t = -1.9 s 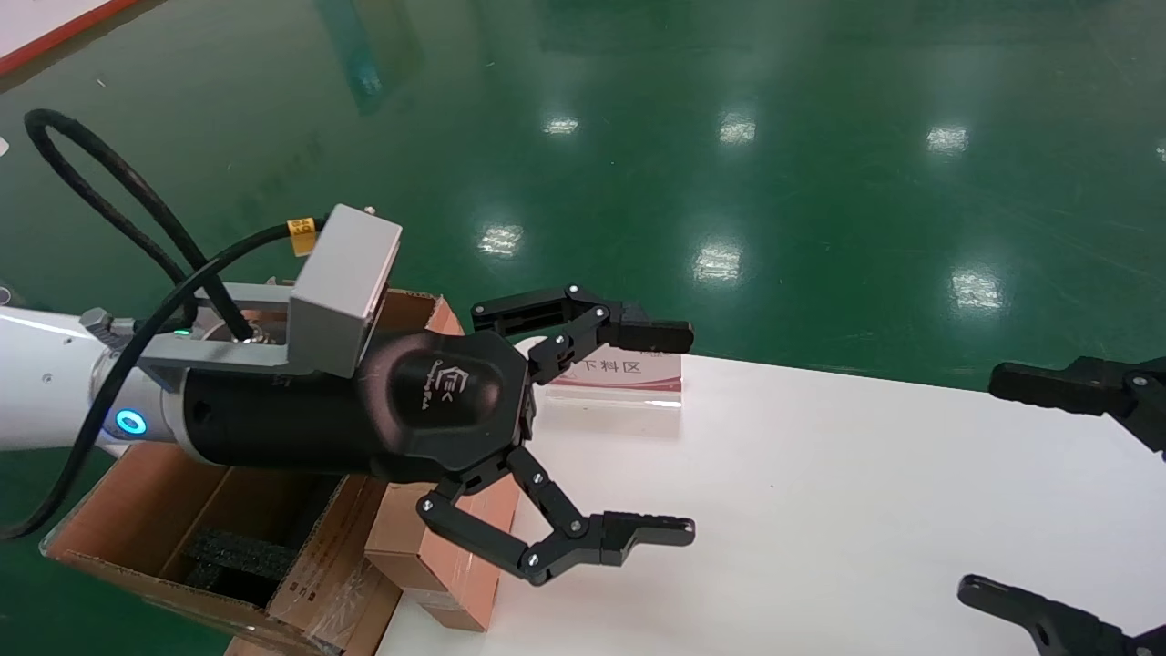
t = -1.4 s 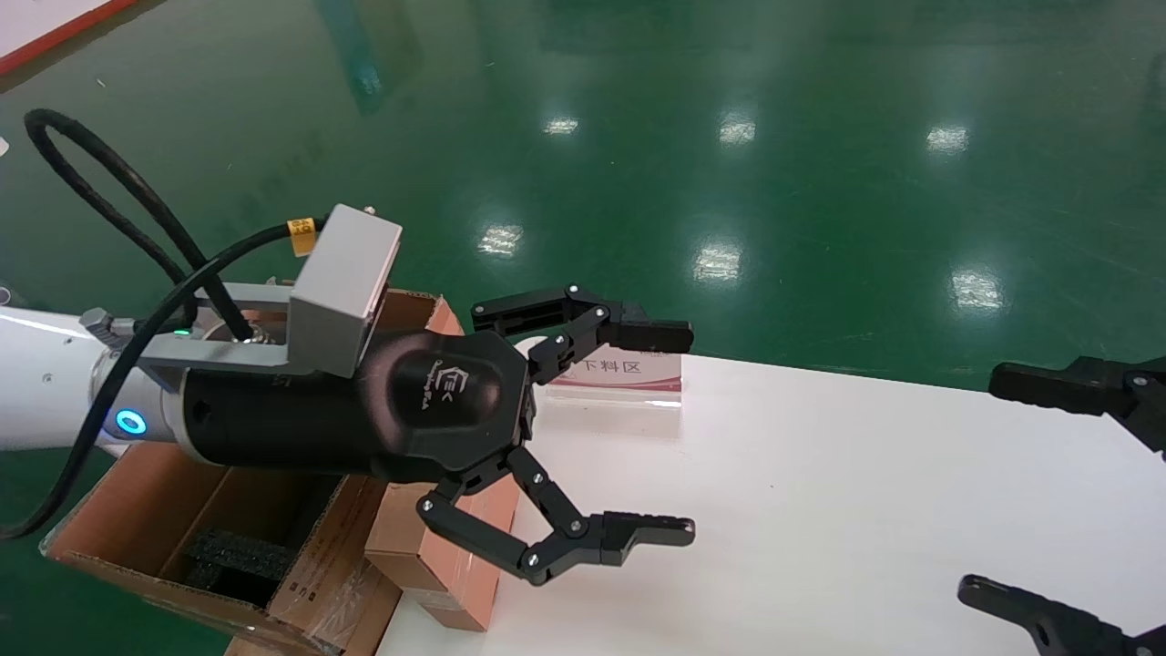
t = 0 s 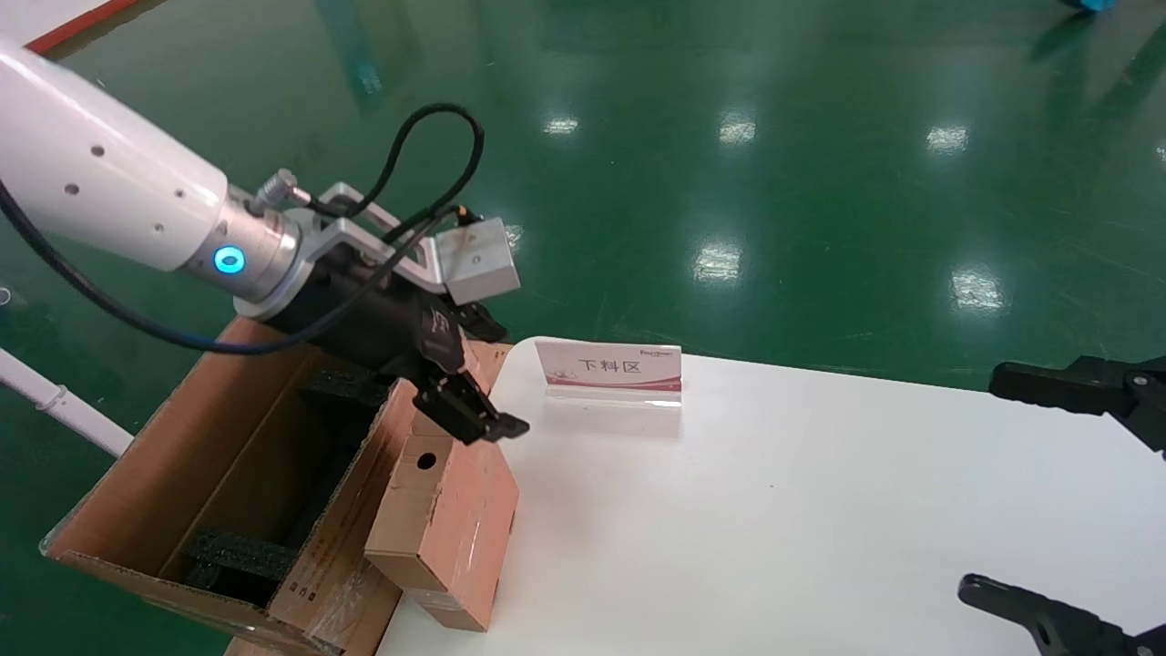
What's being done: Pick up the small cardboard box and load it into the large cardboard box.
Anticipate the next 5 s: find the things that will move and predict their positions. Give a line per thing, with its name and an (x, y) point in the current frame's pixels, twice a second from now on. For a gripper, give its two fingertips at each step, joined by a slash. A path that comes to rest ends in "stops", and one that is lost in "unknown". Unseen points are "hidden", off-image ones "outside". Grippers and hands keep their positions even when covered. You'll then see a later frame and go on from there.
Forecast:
robot's left gripper: (526, 413)/(513, 335) (482, 424)/(460, 353) (455, 442)/(429, 373) (450, 438)/(424, 369) (453, 457)/(424, 390) (454, 495)/(421, 429) (460, 504)/(423, 441) (461, 509)/(424, 449) (461, 509)/(424, 450) (459, 505)/(428, 456) (454, 494)/(439, 470)
robot's right gripper: outside/(1158, 441) outside/(1158, 441) outside/(1158, 441) outside/(1159, 441) outside/(1159, 441) outside/(1159, 441) outside/(1159, 441) outside/(1159, 441) outside/(1160, 440) outside/(1150, 445) (1112, 613)/(1117, 467)

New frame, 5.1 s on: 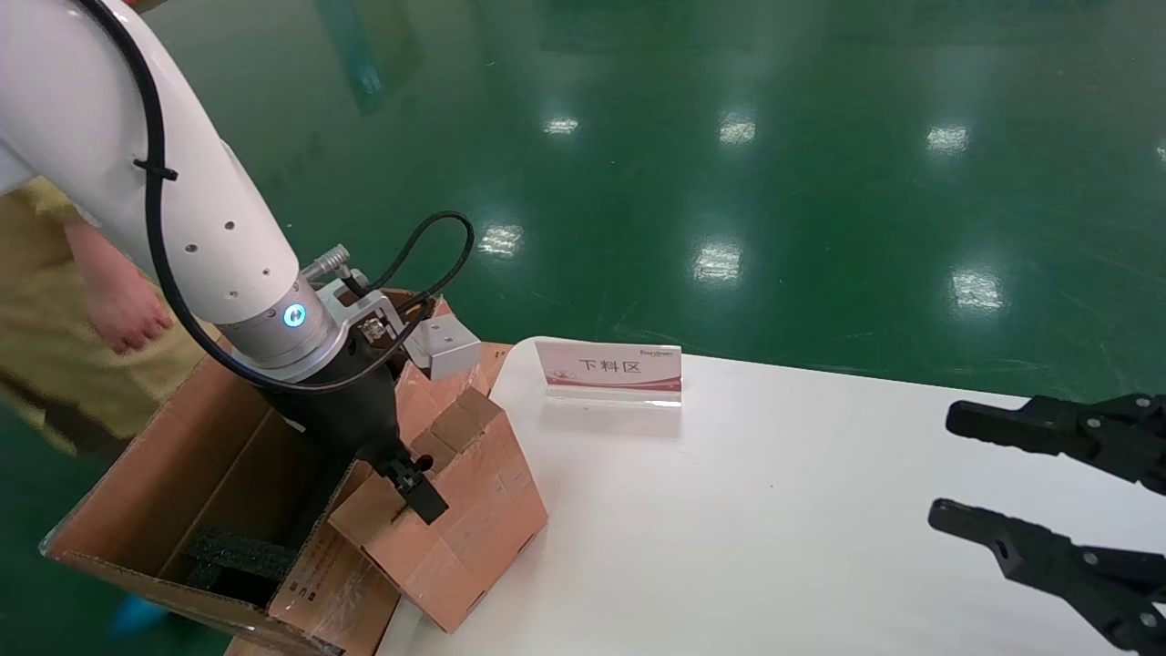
small cardboard box: (439, 510) (477, 434) (403, 206) (294, 245) (177, 352) (183, 379) (189, 406) (196, 421) (205, 419) (213, 427) (218, 439)
robot's left gripper: (454, 491)/(441, 470) (474, 392)/(470, 386) (392, 181)/(387, 176) (254, 185)/(250, 180) (193, 311)/(189, 307) (213, 362)/(208, 359) (205, 384)/(200, 381) (193, 383)/(188, 380) (199, 378)/(193, 375) (200, 391)/(195, 389) (204, 402)/(199, 400)
robot's right gripper: (1107, 603)/(1112, 472) (1101, 590)/(1106, 480) (1125, 634)/(1129, 457) outside/(1155, 442) stops

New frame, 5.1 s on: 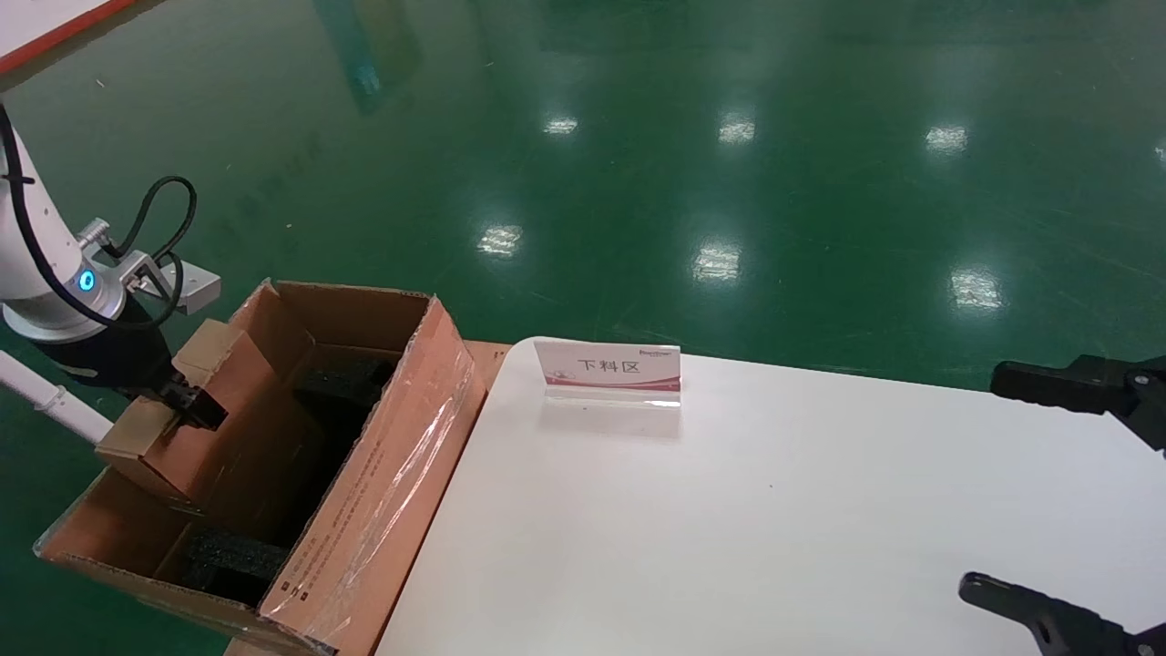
small cardboard box: (219, 441) (213, 456) (213, 459) (278, 494) (304, 508) stops
robot's left gripper: (203, 407)/(198, 404) (199, 421)/(194, 418) (201, 424)/(186, 416) (214, 425)/(177, 405) (307, 372)/(261, 339) (397, 347)/(357, 303) (492, 380)/(463, 322) (603, 438)/(585, 355) (683, 486)/(673, 368) (691, 500)/(686, 343) (663, 492)/(657, 322)

